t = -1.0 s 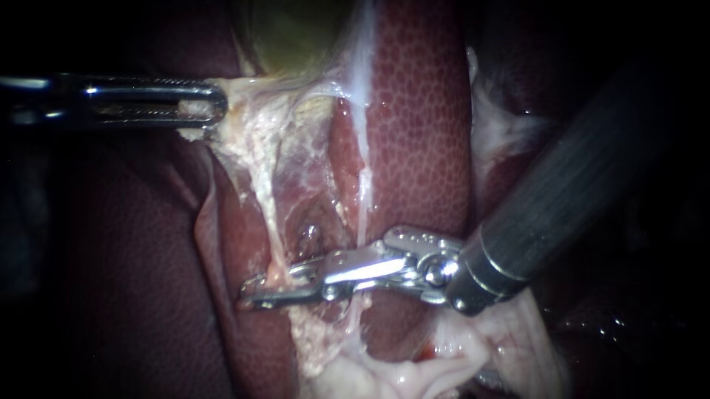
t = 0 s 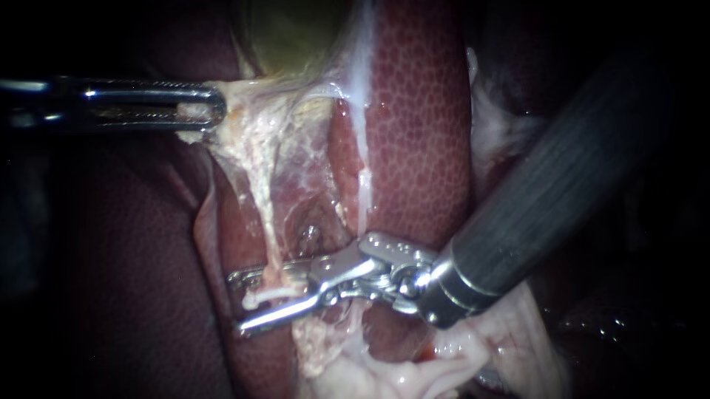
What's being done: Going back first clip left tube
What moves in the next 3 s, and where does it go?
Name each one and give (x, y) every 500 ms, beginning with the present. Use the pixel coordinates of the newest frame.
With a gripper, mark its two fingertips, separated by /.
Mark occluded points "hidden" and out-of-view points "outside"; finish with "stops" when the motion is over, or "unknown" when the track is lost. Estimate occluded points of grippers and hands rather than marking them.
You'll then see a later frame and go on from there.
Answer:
white surgical clip: (273, 296) (276, 293) (279, 292) (282, 294) (285, 294) (299, 298) (315, 301)
pale duct with fatty tissue: (262, 188) (261, 190) (260, 191) (260, 192) (264, 194) (285, 202) (308, 211)
left gripper: (226, 110)/(222, 103) (224, 110)/(220, 103) (223, 110)/(218, 103) (223, 110)/(218, 104) (228, 113)/(223, 106) (260, 126)/(256, 119) (298, 141)/(293, 134)
right gripper: (230, 280)/(237, 330) (262, 261)/(267, 311) (302, 242)/(308, 294) (369, 221)/(386, 282) (416, 199)/(433, 266) stops

